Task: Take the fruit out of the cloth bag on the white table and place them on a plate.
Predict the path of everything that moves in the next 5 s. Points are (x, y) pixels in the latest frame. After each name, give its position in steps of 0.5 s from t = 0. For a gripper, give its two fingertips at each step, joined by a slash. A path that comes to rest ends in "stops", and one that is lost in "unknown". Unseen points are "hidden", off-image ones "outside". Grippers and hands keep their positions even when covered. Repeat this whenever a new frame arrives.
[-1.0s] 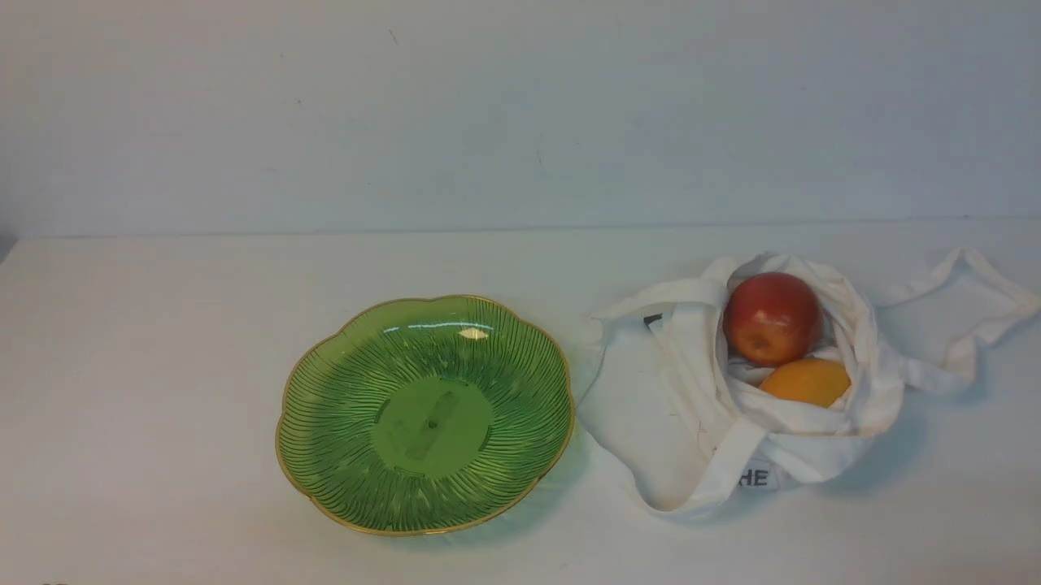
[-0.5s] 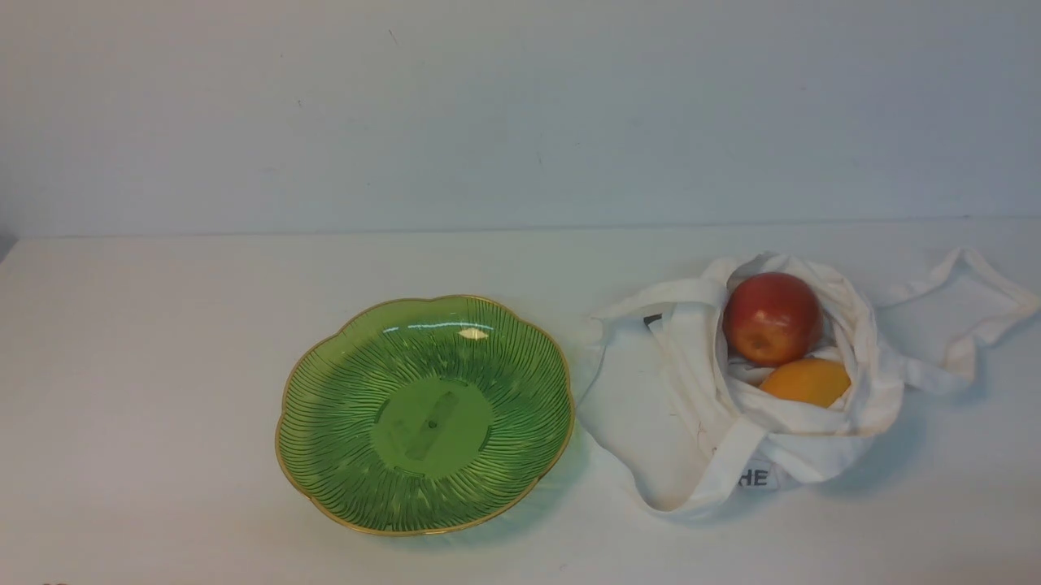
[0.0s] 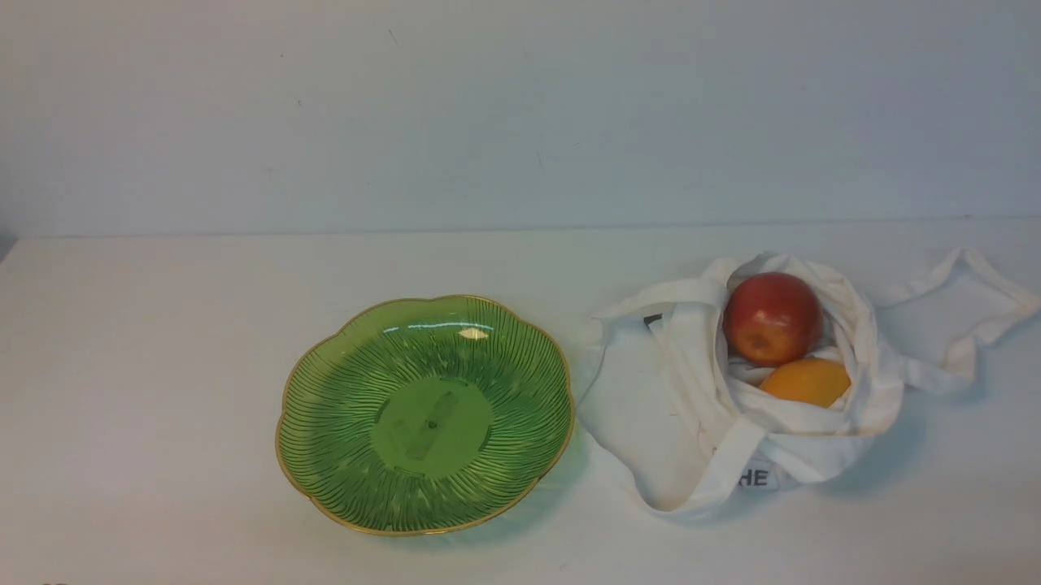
red apple: (773, 318) (773, 318) (773, 318) (773, 318) (773, 318) (773, 319) (773, 321) (774, 323) (681, 345) (565, 373) (467, 393)
robot's right gripper: outside outside outside outside (960, 301)/(960, 301) (783, 287)/(833, 267) (746, 333)/(808, 296) (747, 331)/(802, 301) (760, 285)/(825, 263) (494, 327)/(546, 298) (452, 394)/(510, 371)

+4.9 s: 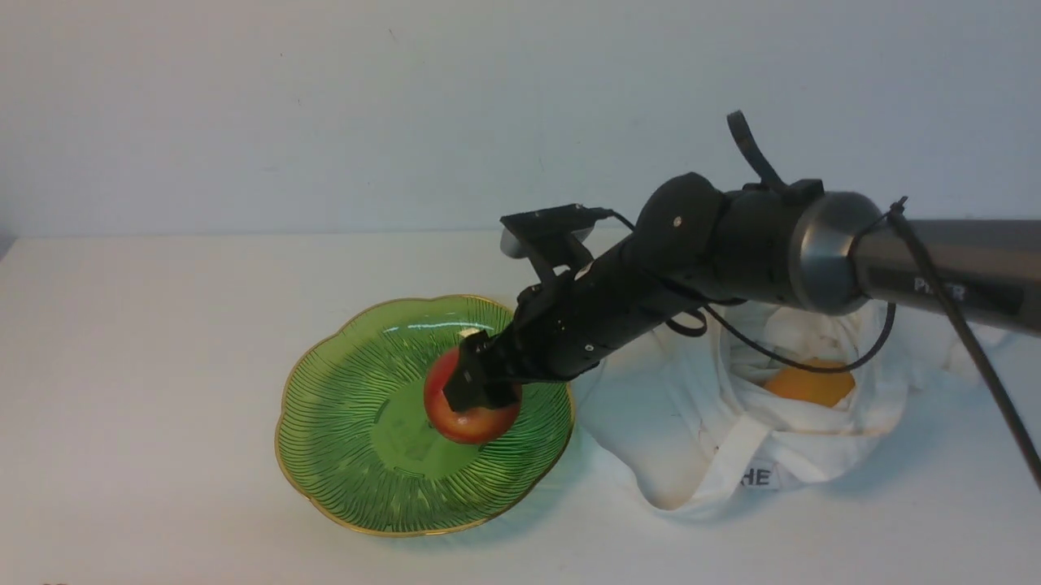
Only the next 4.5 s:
red apple: (472, 395) (451, 385) (478, 362) (474, 364) stops
robot's right gripper: (454, 397)/(509, 373) (444, 363)/(506, 334) (635, 121)/(638, 120) (947, 119)/(947, 119) outside outside outside outside outside outside

